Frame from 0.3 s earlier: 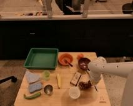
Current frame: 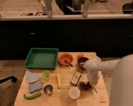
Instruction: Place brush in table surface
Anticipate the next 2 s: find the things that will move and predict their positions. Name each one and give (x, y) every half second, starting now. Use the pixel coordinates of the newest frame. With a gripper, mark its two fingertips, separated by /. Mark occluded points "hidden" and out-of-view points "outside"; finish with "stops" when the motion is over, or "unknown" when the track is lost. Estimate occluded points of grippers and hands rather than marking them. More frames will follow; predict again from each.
thin black and white brush: (95, 89) (96, 91) (97, 91) (97, 92) (98, 92)
robot's right gripper: (93, 86)/(92, 86) (94, 88)/(93, 88) (96, 89)/(96, 89) (99, 88)/(92, 91) (101, 86)/(88, 91)

